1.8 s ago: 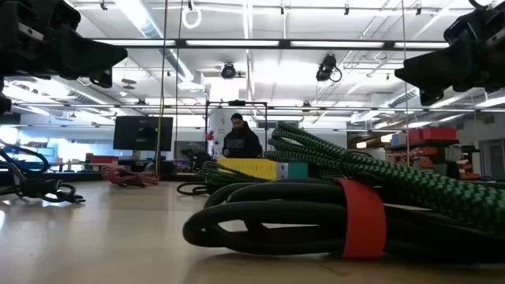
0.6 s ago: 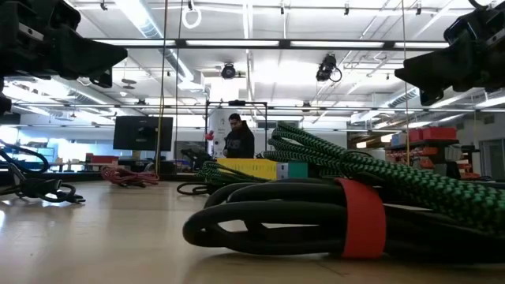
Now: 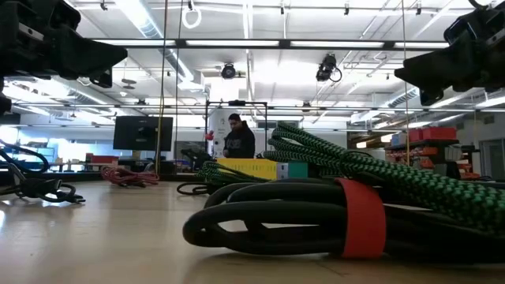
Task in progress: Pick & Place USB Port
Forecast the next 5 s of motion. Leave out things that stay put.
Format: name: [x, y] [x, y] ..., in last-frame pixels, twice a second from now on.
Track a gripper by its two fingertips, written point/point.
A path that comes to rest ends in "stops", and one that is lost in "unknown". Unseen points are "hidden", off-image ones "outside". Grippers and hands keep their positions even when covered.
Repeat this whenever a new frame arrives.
dark green cable bundle: hidden hidden hidden hidden hidden hidden hidden [339, 132] [306, 134] [258, 141] [256, 153]
robot's left gripper: [125, 53]/[123, 52] [130, 50]/[128, 48] [135, 54]/[134, 53] [135, 60]/[135, 59] [135, 62]/[134, 61] [135, 65]/[134, 64] [135, 69]/[134, 68] stops
robot's right gripper: [403, 66]/[395, 75] [398, 29]/[395, 39] [377, 101]/[383, 104] [390, 166]/[399, 168] [385, 175]/[403, 179] [385, 186]/[406, 190] [392, 193]/[394, 193] [358, 159]/[358, 159] [301, 124]/[301, 124] [258, 142]/[258, 142] [259, 152]/[260, 152]

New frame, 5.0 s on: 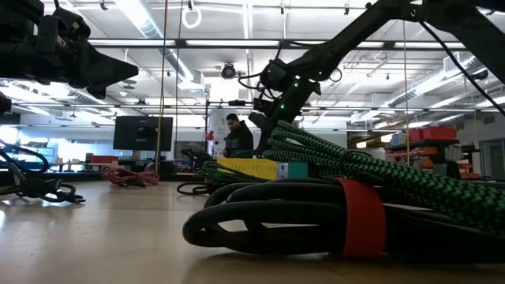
yellow plastic basket: [249, 170] [249, 170] [249, 170] [249, 170] [249, 170] [249, 170] [248, 170] [243, 171] [238, 171] [234, 171] [233, 171]
robot's right gripper: [259, 152]/[260, 152] [258, 150]/[258, 150] [253, 146]/[262, 145] [261, 151]/[269, 149] [259, 157]/[265, 155] [258, 158]/[261, 158] [259, 158]/[259, 158] [247, 155]/[254, 157] [245, 157]/[251, 161] [249, 139]/[255, 143] [257, 165]/[263, 166]

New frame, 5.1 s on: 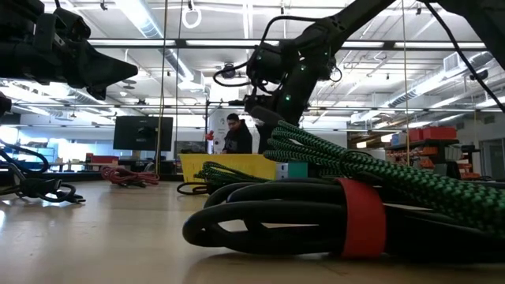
yellow plastic basket: [233, 171] [241, 171] [246, 170] [242, 170] [242, 170] [249, 170] [253, 170] stops
robot's right gripper: [259, 165]/[265, 166] [263, 164]/[270, 163] [264, 164]/[271, 165] [268, 153]/[275, 153] [263, 155]/[270, 155] [274, 166]/[281, 165] [269, 163]/[276, 162] [287, 140]/[295, 141] [358, 171]/[367, 168] [346, 184]/[364, 182] [360, 196]/[367, 195]

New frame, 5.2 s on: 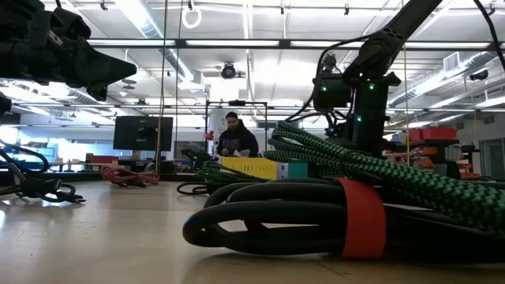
thin black cable bundle: hidden [324, 134] [277, 100] [264, 126] [261, 136] hidden hidden hidden hidden hidden hidden
robot's right gripper: [369, 195]/[370, 195] [322, 137]/[322, 137] [276, 101]/[276, 101] [266, 130]/[266, 130] [259, 139]/[260, 139] [257, 137]/[262, 139] [260, 134]/[264, 137] [341, 144]/[342, 148] [397, 150]/[399, 152] [436, 175]/[437, 171] [453, 208]/[454, 202]

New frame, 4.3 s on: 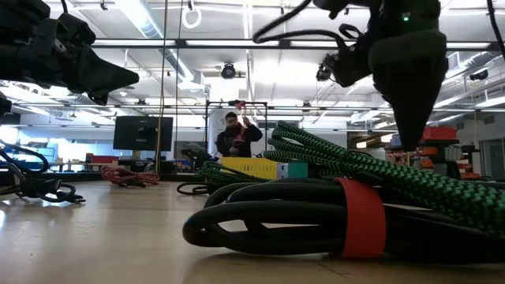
dark red braided cable bundle: hidden hidden hidden [383, 143] [314, 126] [265, 128] [257, 140] [253, 148] hidden hidden hidden
robot's left gripper: [137, 79]/[137, 78] [137, 79]/[136, 77] [137, 79]/[137, 77] [137, 79]/[137, 77] [138, 78]/[137, 77] [138, 79]/[137, 78] [138, 80]/[137, 79] [138, 80]/[137, 79] [138, 80]/[137, 79] [134, 75]/[132, 74] [155, 67]/[154, 65]
robot's right gripper: [409, 154]/[411, 152] [446, 199]/[449, 193] [443, 202]/[444, 201] [378, 144]/[379, 144] [301, 117]/[301, 117] [263, 132]/[263, 132] [258, 140]/[258, 140] [254, 149]/[254, 149] [254, 150]/[258, 150] [250, 125]/[255, 126] [246, 76]/[248, 81]

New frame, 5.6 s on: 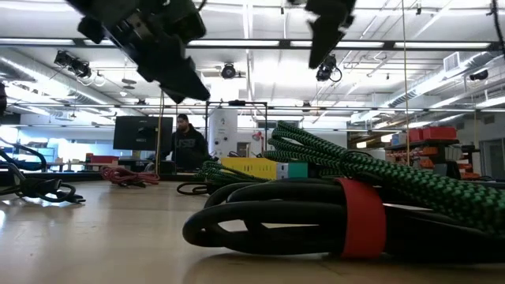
green braided cable bundle: [235, 177] [235, 177] [235, 177] [231, 176] [247, 141] [244, 126] [235, 118] [237, 132] [239, 141] [239, 148] [239, 155]
robot's left gripper: [208, 99]/[207, 98] [226, 129]/[224, 124] [240, 176]/[243, 172] [241, 187]/[244, 187] [266, 155]/[267, 155] [240, 105]/[240, 106] [240, 124]/[239, 124] [238, 140]/[238, 141] [244, 149]/[243, 150] [246, 151]/[246, 152] [247, 147]/[245, 151]
robot's right gripper: [312, 69]/[315, 68] [340, 52]/[342, 57] [342, 58]/[343, 62] [345, 52]/[345, 57] [344, 52]/[345, 57] [344, 60]/[344, 65] [340, 59]/[340, 64] [335, 51]/[335, 57] stops

